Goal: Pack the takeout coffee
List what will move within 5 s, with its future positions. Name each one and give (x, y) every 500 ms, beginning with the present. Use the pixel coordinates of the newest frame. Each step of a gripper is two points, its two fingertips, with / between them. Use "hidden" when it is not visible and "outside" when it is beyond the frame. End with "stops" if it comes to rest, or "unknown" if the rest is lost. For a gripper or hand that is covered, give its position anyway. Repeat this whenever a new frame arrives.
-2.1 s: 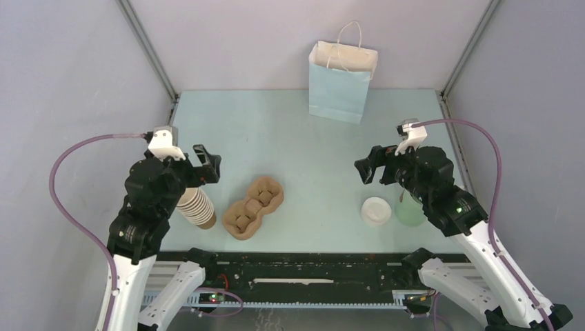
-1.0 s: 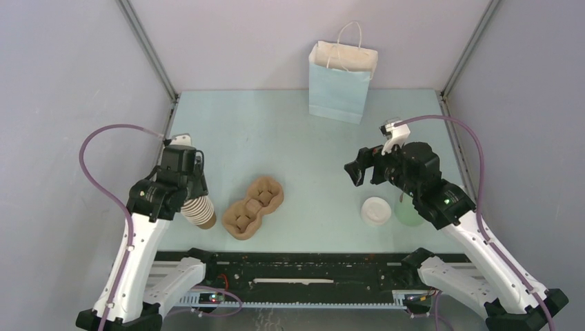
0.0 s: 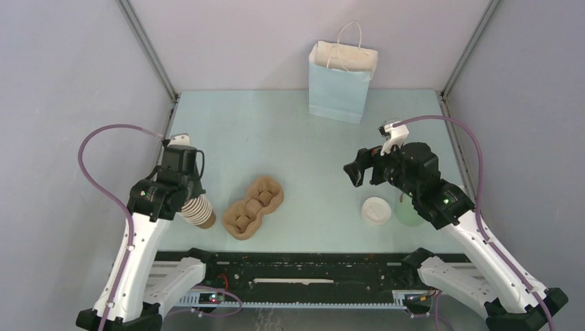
brown paper cup: hidden hidden hidden (248, 153) (276, 174) (306, 197) (313, 202) stops
robot's left gripper: (192, 186)/(192, 186) (187, 184)/(187, 184) (175, 162)/(175, 162) (241, 144)/(241, 144) (321, 186)/(321, 186) (327, 206)/(327, 206) (313, 196)/(327, 211) (266, 163)/(294, 178) (267, 168)/(295, 183) stops
robot's right gripper: (345, 167)/(369, 158) (344, 167)/(368, 158) (344, 167)/(368, 158) (350, 169)/(375, 160) (377, 164)/(405, 157) (371, 166)/(397, 159) (376, 167)/(404, 161) (351, 181)/(373, 178) (359, 207)/(366, 206) stops

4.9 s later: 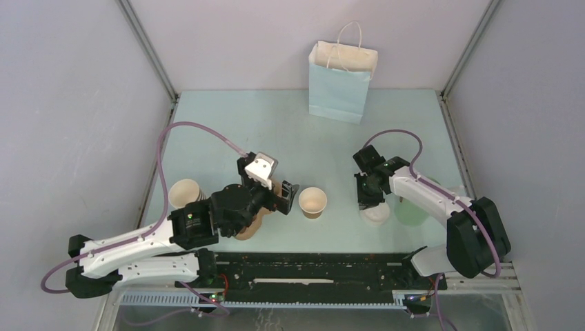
white plastic lid: (374, 211) (374, 211) (374, 211) (374, 211) (373, 211) (373, 211) (373, 211) (373, 211) (373, 211) (373, 211) (349, 186)
robot's right gripper: (362, 207)/(363, 207) (362, 207)/(362, 207) (362, 207)/(362, 207) (360, 208)/(361, 208) (361, 208)/(361, 208) (364, 204)/(364, 204) (365, 202)/(365, 202) (358, 208)/(365, 209) (359, 210)/(362, 210) (361, 208)/(361, 208) (348, 182)/(348, 182)

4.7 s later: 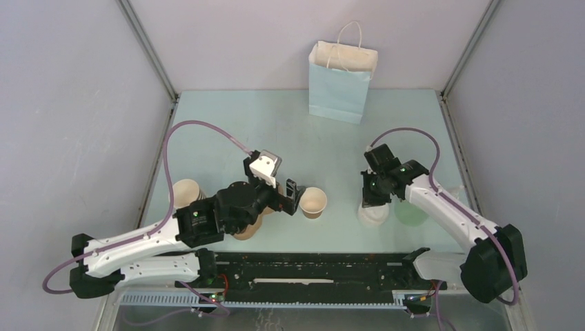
white plastic lid: (373, 211) (328, 163) (312, 151) (306, 149) (308, 149) (305, 149) (303, 150) (303, 156) (312, 175) (312, 189) (312, 199)
robot's left gripper: (277, 172)/(304, 186) (268, 153)/(288, 156) (292, 148)/(300, 146) (298, 148)/(304, 145) (300, 151)/(307, 147) (300, 151)/(307, 147) (299, 151)/(306, 146) (296, 154)/(305, 151) (303, 178)/(325, 184) (301, 192)/(322, 201) (304, 192)/(325, 202)
robot's right gripper: (364, 205)/(364, 205) (327, 157)/(327, 157) (310, 150)/(310, 150) (309, 151)/(309, 151) (310, 152)/(310, 152) (308, 153)/(308, 153) (308, 154)/(308, 154) (308, 157)/(310, 153) (359, 168)/(377, 164) (364, 180)/(383, 174) (364, 180)/(383, 174)

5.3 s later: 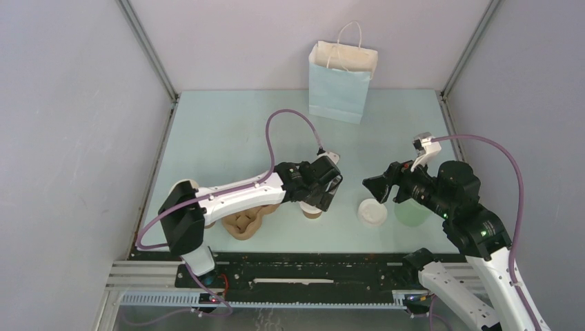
robot's left gripper: (304, 192)/(325, 202) (304, 192)/(325, 202) (306, 191)/(327, 201) (306, 191)/(327, 201) (305, 191)/(327, 201) (305, 191)/(326, 202) (304, 192)/(326, 202) (302, 191)/(324, 202) (297, 191)/(322, 203) (285, 187)/(305, 190) (285, 200)/(292, 199)
robot's right gripper: (364, 180)/(383, 173) (363, 181)/(382, 174) (363, 181)/(382, 174) (362, 181)/(382, 174) (362, 181)/(381, 174) (362, 181)/(381, 174) (361, 182)/(380, 175) (361, 182)/(380, 175) (360, 182)/(379, 176) (343, 183)/(357, 180) (324, 188)/(329, 189)

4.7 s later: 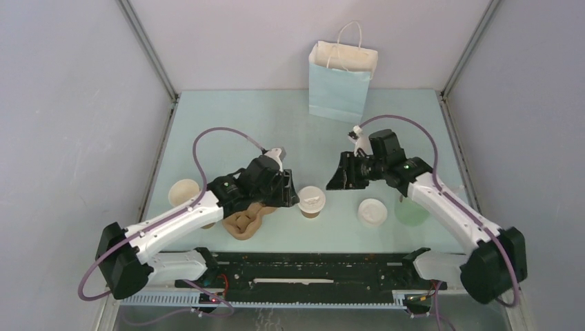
robot's left gripper: (285, 198)/(298, 199) (287, 201)/(296, 200) (289, 202)/(298, 201) (289, 202)/(298, 201) (289, 202)/(298, 201) (290, 202)/(299, 201) (290, 202)/(299, 201) (285, 197)/(299, 197) (287, 190)/(308, 190) (300, 183)/(320, 182) (301, 189)/(320, 187)
robot's right gripper: (328, 186)/(336, 186) (323, 189)/(327, 190) (328, 188)/(330, 189) (325, 190)/(327, 191) (324, 191)/(327, 192) (324, 193)/(327, 194) (324, 193)/(327, 194) (325, 189)/(329, 190) (326, 189)/(335, 192) (322, 210)/(330, 214) (318, 198)/(325, 203)

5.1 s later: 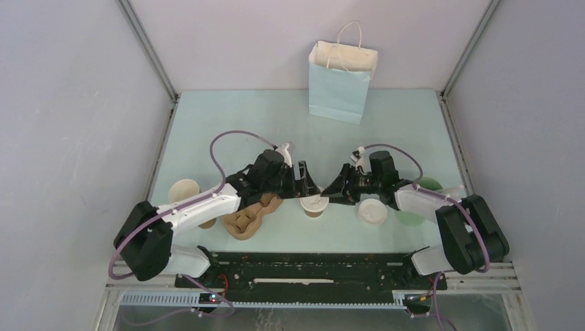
robot's left gripper: (300, 193)/(319, 191) (283, 195)/(300, 192) (285, 203)/(297, 202) (284, 204)/(298, 202) (284, 202)/(299, 200) (288, 199)/(300, 198) (289, 199)/(300, 197) (290, 196)/(302, 195) (290, 194)/(302, 194) (287, 183)/(303, 185) (257, 163)/(279, 171)
robot's right gripper: (321, 194)/(327, 199) (330, 191)/(337, 197) (327, 200)/(332, 203) (327, 199)/(331, 202) (327, 199)/(331, 202) (327, 200)/(330, 202) (326, 201)/(329, 203) (327, 198)/(331, 200) (328, 198)/(331, 200) (330, 191)/(336, 194) (311, 190)/(333, 186)

